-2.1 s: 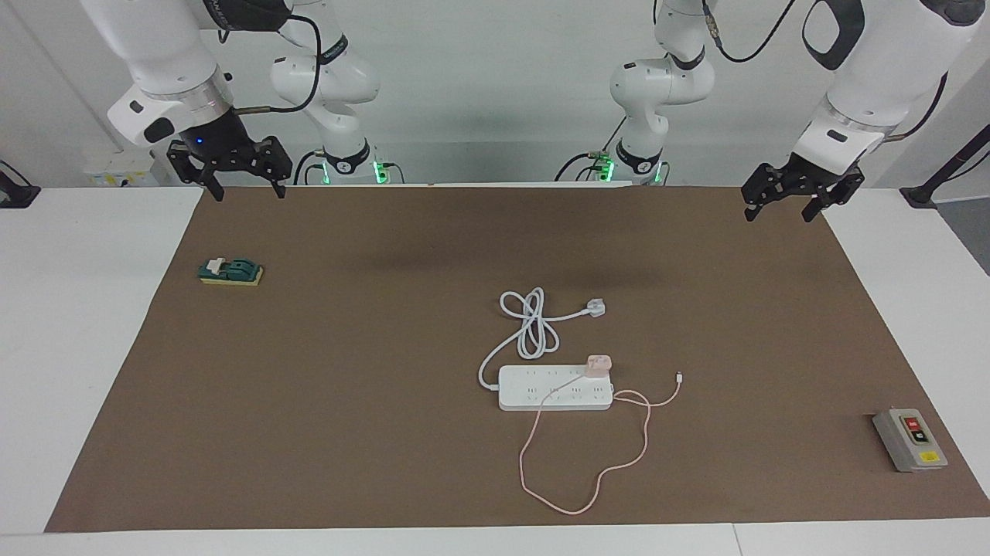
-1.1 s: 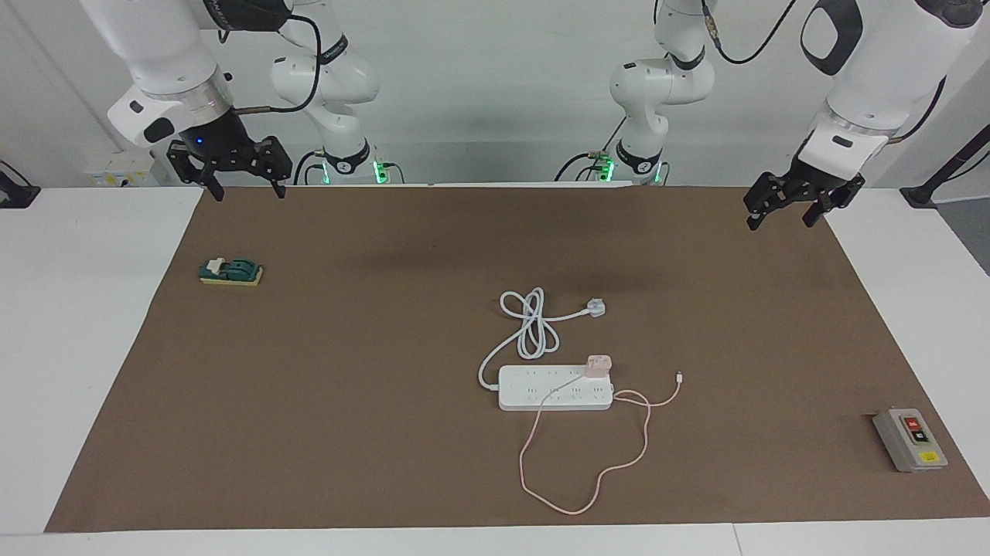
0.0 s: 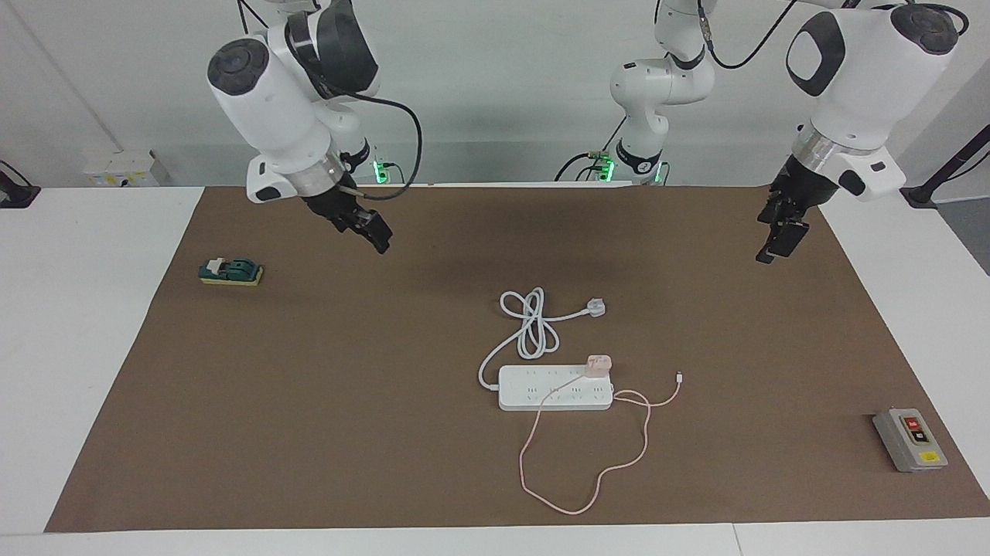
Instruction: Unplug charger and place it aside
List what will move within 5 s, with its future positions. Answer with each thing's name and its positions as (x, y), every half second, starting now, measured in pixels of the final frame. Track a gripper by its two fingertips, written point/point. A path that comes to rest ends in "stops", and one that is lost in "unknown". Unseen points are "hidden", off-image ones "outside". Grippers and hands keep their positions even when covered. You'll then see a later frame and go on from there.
pink charger with cable: (599, 365) (599, 365) (599, 365) (599, 365) (599, 365) (599, 365) (599, 365) (599, 365) (599, 364) (601, 362) (632, 352)
robot's left gripper: (765, 259)/(764, 222) (730, 330)/(708, 289) (654, 357)/(633, 317) (632, 376)/(610, 336) (623, 384)/(603, 346) (619, 391)/(598, 352) (613, 388)/(596, 351) (599, 378)/(592, 359) (599, 376)/(594, 364) (604, 374)/(600, 361) (676, 345)/(672, 332)
robot's right gripper: (344, 228)/(382, 248) (422, 261)/(442, 294) (482, 294)/(489, 334) (507, 319)/(512, 361) (523, 350)/(530, 392) (527, 359)/(534, 401) (520, 367)/(527, 409) stops

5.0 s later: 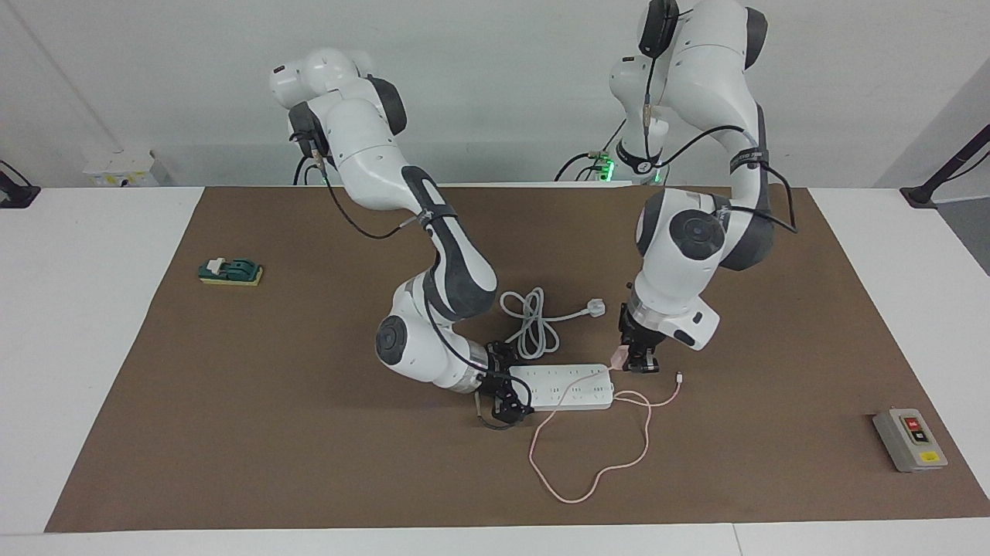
pink charger with cable: (622, 357) (763, 288) (787, 285) (759, 306) (742, 307) stops
robot's left gripper: (670, 349)/(666, 335) (780, 292)/(780, 280) (798, 287)/(799, 276) (803, 287)/(812, 255) (810, 246)/(841, 228) (782, 202)/(829, 196) (770, 184)/(823, 182) (772, 182)/(824, 181) (760, 192)/(812, 191) (744, 217)/(794, 216) (742, 220)/(791, 219)
robot's right gripper: (523, 369)/(529, 409) (523, 362)/(530, 405) (445, 323)/(452, 369) (324, 257)/(346, 292) (242, 229)/(292, 241) (198, 197)/(259, 197) (200, 179)/(259, 179) (209, 182)/(267, 183) stops

